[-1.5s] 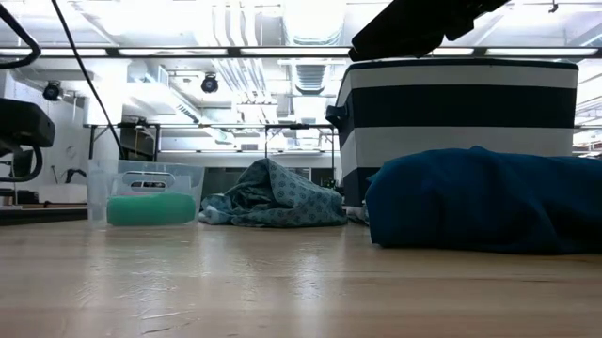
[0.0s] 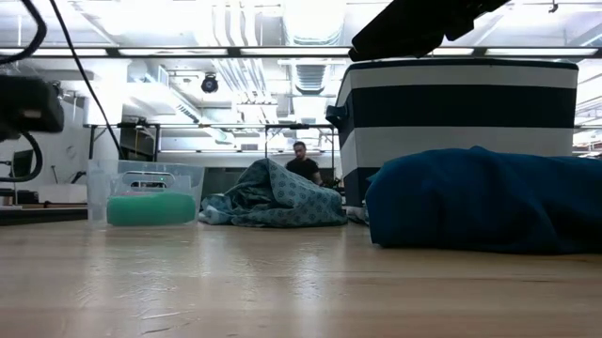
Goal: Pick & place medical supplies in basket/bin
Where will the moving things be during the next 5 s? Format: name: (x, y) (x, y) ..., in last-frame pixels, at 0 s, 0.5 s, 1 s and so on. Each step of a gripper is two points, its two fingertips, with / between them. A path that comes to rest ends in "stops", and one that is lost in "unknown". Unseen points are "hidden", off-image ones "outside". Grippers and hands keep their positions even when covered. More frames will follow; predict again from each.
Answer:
robot's left gripper: outside (45, 156)/(110, 118) (174, 60)/outside (214, 20)/outside (216, 19)/outside (216, 21)/outside (215, 24)/outside (214, 29)/outside stops

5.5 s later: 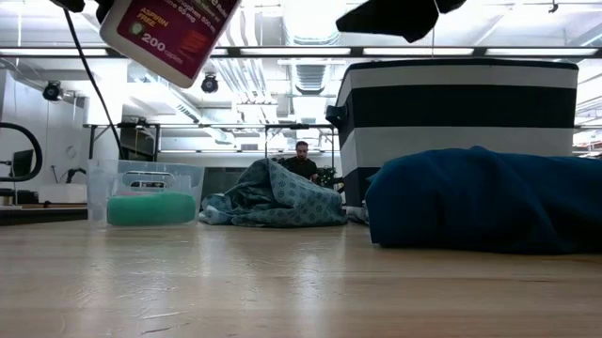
white medicine bottle: (187, 8) (202, 12) (190, 100) (52, 177) hidden hidden hidden hidden hidden hidden (0, 186)
robot's left gripper: (214, 30)/outside (214, 29)/outside (214, 30)/outside (214, 30)/outside (214, 30)/outside (182, 35)/outside outside outside outside outside outside
robot's right gripper: (341, 9)/(337, 40) outside/(334, 27) outside/(335, 30) outside/(335, 31) outside/(335, 32) outside/(336, 33) stops

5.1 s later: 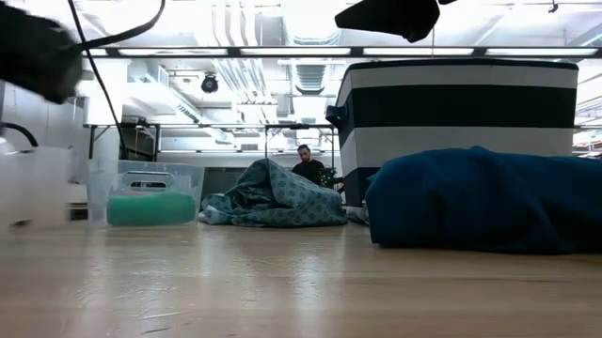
white medicine bottle: (0, 186) (80, 131) (213, 128) (369, 79) (406, 114) (417, 72) (441, 198) (433, 204) (420, 207) stops
robot's left gripper: outside (92, 174)/(60, 100) (231, 176)/(202, 94) (359, 117)/(370, 30) (383, 158)/(418, 107) (394, 127)/(439, 74) (385, 188)/(429, 159) (374, 204)/(416, 184) (364, 220)/(403, 206) stops

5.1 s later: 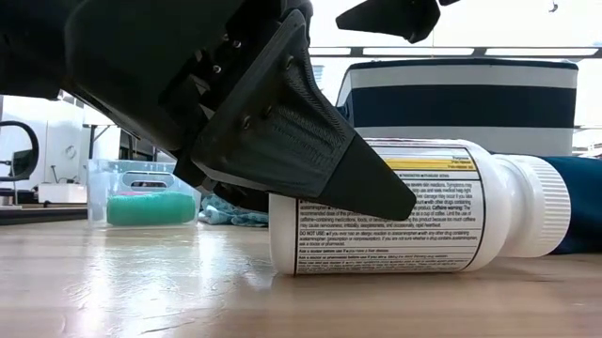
robot's left gripper: (362, 219)/(403, 204) (362, 218)/(403, 205) (361, 216)/(407, 200) (356, 221)/(407, 202) (266, 207)/(278, 192) (192, 106)/(180, 50) (184, 63)/outside (160, 46)/outside (161, 45)/outside (154, 94)/(49, 35) (169, 102)/(99, 58)

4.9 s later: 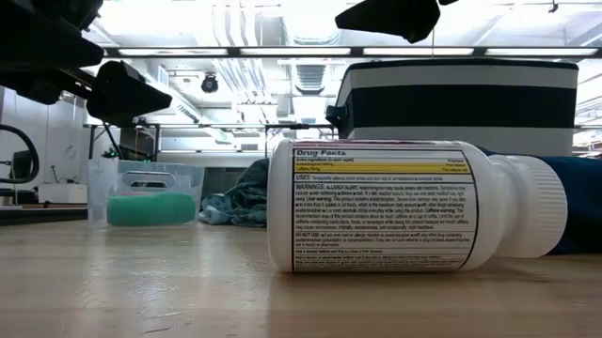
robot's left gripper: (169, 102)/(99, 58) (166, 115)/(95, 81) (166, 115)/(95, 81) (164, 121)/(93, 90) (164, 122)/(93, 92) (160, 135)/(88, 113) (156, 147)/(83, 134) (153, 157)/(79, 150) (150, 164)/(76, 163) (150, 165)/(75, 164) (148, 170)/(73, 171)
robot's right gripper: outside/(335, 36) outside/(335, 36) outside/(335, 36) outside/(335, 34) outside/(335, 35) outside/(336, 33) outside outside outside (454, 56)/(366, 90) (435, 212)/(367, 188)

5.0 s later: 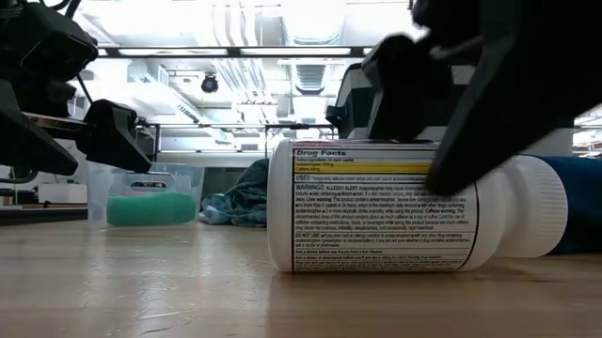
white medicine bottle: (413, 207) (413, 207) (419, 207) (412, 180) (427, 65) (539, 25) (588, 33) hidden hidden hidden hidden
robot's left gripper: (148, 170)/(73, 171) (148, 169)/(73, 171) (148, 169)/(73, 171) (148, 169)/(73, 171) (148, 170)/(73, 172) (146, 176)/(70, 181) (144, 178)/(68, 185) stops
robot's right gripper: (435, 212)/(367, 188) (442, 245)/(370, 212) (449, 246)/(384, 222) (441, 243)/(385, 222) (413, 50)/(386, 101) outside/(551, 59) outside outside outside outside outside

